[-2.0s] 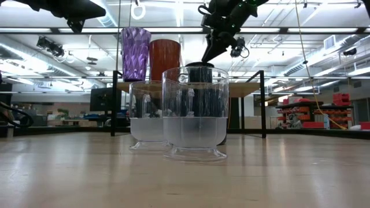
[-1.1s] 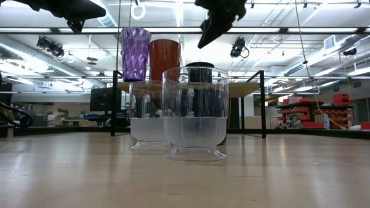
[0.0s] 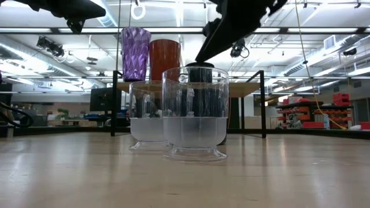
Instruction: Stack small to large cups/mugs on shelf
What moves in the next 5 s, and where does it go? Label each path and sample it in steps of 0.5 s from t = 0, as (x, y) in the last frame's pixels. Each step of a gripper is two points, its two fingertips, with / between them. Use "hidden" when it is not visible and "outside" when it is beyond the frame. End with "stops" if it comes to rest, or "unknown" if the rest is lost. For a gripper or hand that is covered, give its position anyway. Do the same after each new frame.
robot's right gripper: (206, 55)/(198, 63) (215, 84)/(206, 85) (225, 100)/(217, 99) (228, 105)/(222, 104) (227, 99)/(222, 99) (224, 99)/(220, 98) (220, 97)/(217, 97) (222, 98)/(220, 97) (225, 97)/(218, 95) (183, 61)/(187, 70) (181, 85)/(186, 90)

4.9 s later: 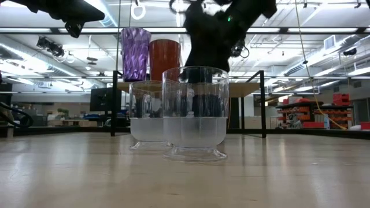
large black enamel mug: (202, 118) (202, 118) (205, 117) (208, 116) (211, 116) (212, 117) (212, 118) (212, 118) (212, 118) (212, 118) (215, 113)
robot's right gripper: (182, 78)/(187, 84) (181, 97)/(187, 100) (187, 100)/(188, 101) (213, 99)/(212, 99) (225, 96)/(222, 95) (233, 98)/(224, 98) (219, 82)/(211, 85) (233, 92)/(221, 92) (234, 97)/(225, 97) (229, 97)/(229, 97) (221, 83)/(221, 83)

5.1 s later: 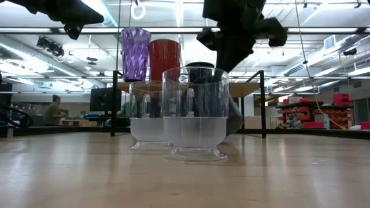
large black enamel mug: (216, 112) (213, 112) (202, 118) (202, 118) (202, 118) (202, 118) (202, 118) (202, 118) (201, 116) (199, 68) (205, 53)
robot's right gripper: (219, 78)/(219, 78) (220, 76)/(220, 76) (226, 87)/(226, 87) (198, 77)/(190, 76) (200, 98)/(195, 96) (202, 100)/(202, 100) (204, 99)/(201, 98) (203, 105)/(199, 104) (204, 103)/(203, 102) (204, 53)/(203, 53) (209, 39)/(208, 39)

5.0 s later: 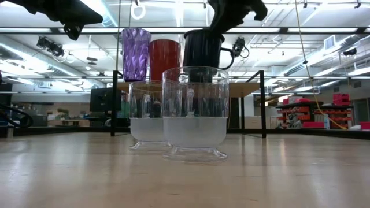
large black enamel mug: (205, 53) (202, 55) (202, 61) (202, 66) stops
robot's right gripper: (209, 39)/(208, 39) (206, 42)/(205, 42) (203, 55)/(202, 54) (203, 56)/(202, 56) (204, 57)/(202, 55) (203, 44)/(200, 42) (192, 24)/(190, 30) (192, 36)/(185, 49) (219, 31)/(196, 43) (224, 80)/(207, 81) (218, 84)/(215, 85)

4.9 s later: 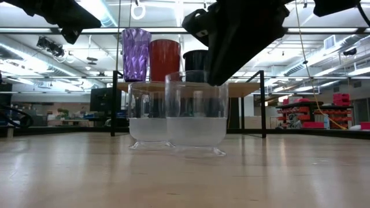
clear footed plastic mug: (197, 114) (202, 113) (209, 75) (224, 50) (235, 48) (237, 54) (236, 59) (235, 64) (235, 67) (235, 70) (235, 71)
robot's right gripper: (217, 84)/(212, 84) (218, 83)/(217, 83) (219, 48)/(219, 48) (232, 21)/(232, 21) (244, 33)/(244, 33) (237, 35)/(237, 35) (235, 43)/(235, 43) (231, 50)/(231, 50) (228, 57)/(228, 57) (230, 57)/(230, 57) (228, 54)/(230, 56)

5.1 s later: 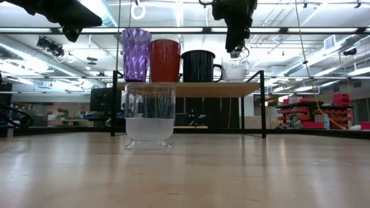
robot's right gripper: (227, 50)/(229, 53) (219, 27)/(220, 32) (195, 20)/(195, 26) (171, 34)/(168, 42) (164, 48)/(158, 54) (143, 57)/(140, 62) (122, 66)/(121, 70) (126, 92)/(124, 94) (143, 97)/(140, 100) (164, 96)/(161, 100) (171, 68)/(168, 73)

